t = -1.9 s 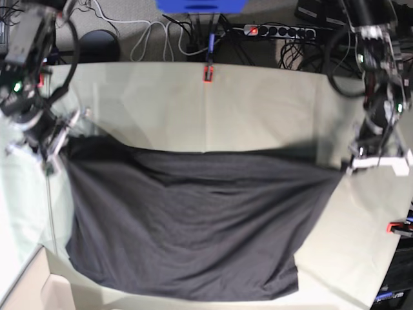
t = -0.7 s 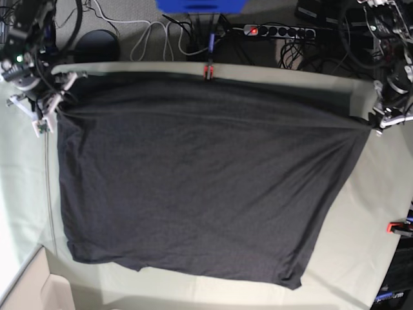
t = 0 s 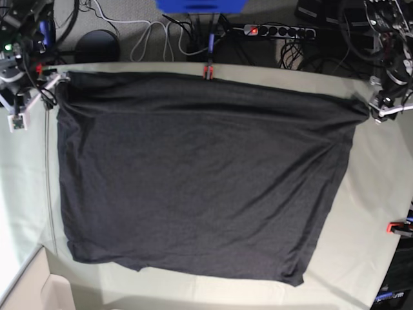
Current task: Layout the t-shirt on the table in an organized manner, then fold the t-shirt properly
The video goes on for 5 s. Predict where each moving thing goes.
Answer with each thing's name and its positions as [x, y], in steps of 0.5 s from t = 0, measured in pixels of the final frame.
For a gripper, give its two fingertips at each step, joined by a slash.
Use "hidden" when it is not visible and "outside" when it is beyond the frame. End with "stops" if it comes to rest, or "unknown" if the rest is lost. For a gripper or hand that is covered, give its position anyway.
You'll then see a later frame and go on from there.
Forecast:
dark grey t-shirt: [198, 173] [198, 173] [198, 173] [197, 173] [196, 170] [197, 173] [199, 177] [200, 180] [199, 183] stops
robot's left gripper: [384, 105]/[377, 118] [374, 95]/[368, 109] [367, 107]/[361, 121] [357, 115]/[357, 115] [365, 120]/[365, 120] [377, 117]/[377, 118] [393, 115]/[393, 115] [392, 137]/[391, 137] [390, 144]/[390, 145] [388, 136]/[388, 137] [388, 137]/[388, 138]
robot's right gripper: [49, 104]/[29, 107] [75, 77]/[55, 78] [89, 77]/[70, 78] [72, 74]/[71, 74] [51, 63]/[50, 63] [54, 61]/[53, 62] [58, 68]/[57, 68] [63, 97]/[62, 98] [59, 106]/[58, 106] [80, 133]/[79, 133] [56, 113]/[36, 115]

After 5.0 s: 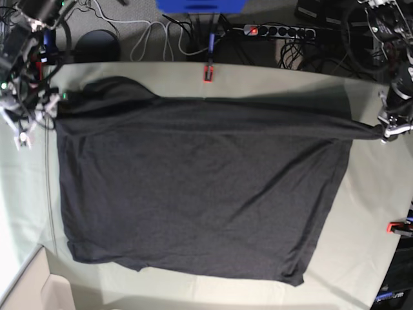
dark grey t-shirt: [197, 181] [197, 181] [197, 181] [197, 181] [197, 181] [197, 181] [196, 178] [196, 170] [197, 165] [197, 169] [196, 181]
robot's left gripper: [388, 137]/[388, 138] [388, 138]/[388, 139] [388, 136]/[387, 136] [387, 134]/[386, 135] [387, 135]/[387, 135] [387, 135]/[387, 136] [388, 135]/[387, 135] [392, 129]/[392, 129] [391, 120]/[391, 120] [392, 132]/[392, 132] [390, 151]/[390, 152]
robot's right gripper: [56, 113]/[36, 115] [69, 101]/[48, 103] [67, 119]/[46, 121] [50, 142]/[28, 144] [72, 110]/[51, 111] [70, 104]/[66, 104] [52, 91]/[51, 91] [32, 65]/[31, 65] [42, 47]/[41, 47] [56, 79]/[56, 79] [45, 120]/[44, 120]

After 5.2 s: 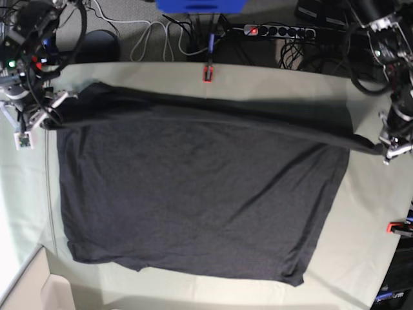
dark grey t-shirt: [196, 186] [196, 188] [195, 188] [195, 188] [195, 188] [195, 188] [195, 188] [195, 188] [195, 189] [193, 197] [192, 204]
robot's left gripper: [388, 157]/[387, 157] [371, 178]/[370, 178] [370, 182]/[370, 183] [366, 178]/[365, 181] [364, 151]/[347, 171] [360, 141]/[342, 158] [347, 149]/[346, 150] [355, 148]/[354, 150] [355, 149]/[354, 150] [374, 160]/[373, 161] [380, 172]/[379, 174]
robot's right gripper: [48, 122]/[47, 122] [46, 139]/[45, 139] [47, 147]/[46, 147] [48, 149]/[46, 149] [56, 137]/[36, 138] [60, 121]/[40, 122] [50, 105]/[31, 104] [66, 103]/[48, 101] [60, 103]/[59, 102] [31, 116]/[30, 116] [26, 134]/[25, 134]

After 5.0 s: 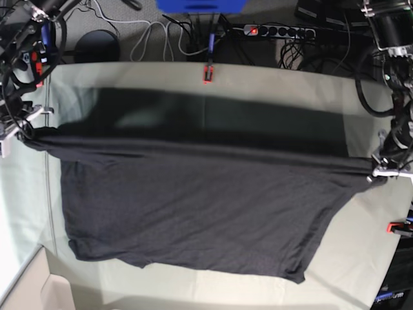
dark grey t-shirt: [192, 204] [197, 185] [202, 167] [203, 161] stops
robot's left gripper: [380, 172]/[379, 174] [376, 142]/[375, 143] [373, 115]/[372, 116] [373, 111]/[372, 112] [372, 113]/[371, 114] [378, 107]/[366, 117] [397, 107]/[385, 121] [398, 172]/[387, 188] [377, 188]/[366, 204] [366, 216]/[349, 225] [326, 229]/[307, 232]
robot's right gripper: [26, 134]/[25, 134] [41, 94]/[40, 94] [46, 67]/[45, 67] [52, 57]/[51, 57] [55, 64]/[45, 64] [57, 65]/[42, 65] [50, 64]/[33, 64] [26, 78]/[9, 76] [33, 109]/[15, 107] [47, 153]/[29, 152] [52, 157]/[33, 157]

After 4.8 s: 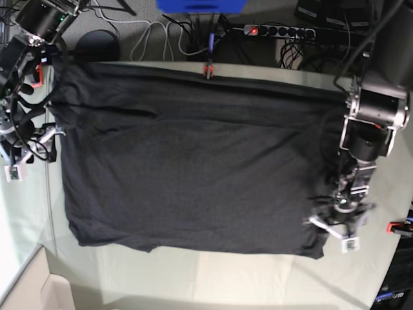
robot's left gripper: [347, 229]/[328, 233] [338, 214]/[319, 216] [342, 207]/[324, 210] [353, 216]/[335, 222] [350, 194]/[333, 199] [339, 196]/[338, 197] [324, 213]/[323, 213] [333, 202]/[332, 203] [339, 203]/[338, 204] stops
robot's right gripper: [52, 156]/[33, 157] [52, 156]/[33, 157] [52, 156]/[33, 157] [52, 156]/[33, 157] [52, 156]/[33, 156] [52, 156]/[33, 157] [51, 183]/[32, 182] [70, 203]/[55, 198] [78, 192]/[63, 188] [79, 180]/[65, 176] [77, 176]/[75, 175]

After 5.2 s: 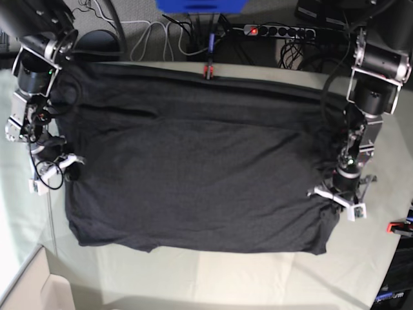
dark grey t-shirt: [203, 161] [204, 155] [205, 150] [206, 144] stops
robot's left gripper: [337, 210]/[335, 210] [340, 216]/[338, 216] [354, 201]/[353, 202] [364, 174]/[363, 175] [364, 175]/[360, 177] [375, 172]/[363, 179] [371, 197]/[359, 204] [354, 202]/[340, 205] [354, 196]/[340, 199] stops
robot's right gripper: [76, 175]/[75, 175] [68, 171]/[67, 171] [68, 154]/[67, 154] [69, 133]/[68, 133] [69, 131]/[68, 131] [60, 140]/[45, 140] [56, 150]/[42, 149] [57, 147]/[43, 146] [80, 148]/[66, 149] [74, 173]/[61, 171] [82, 174]/[70, 172]

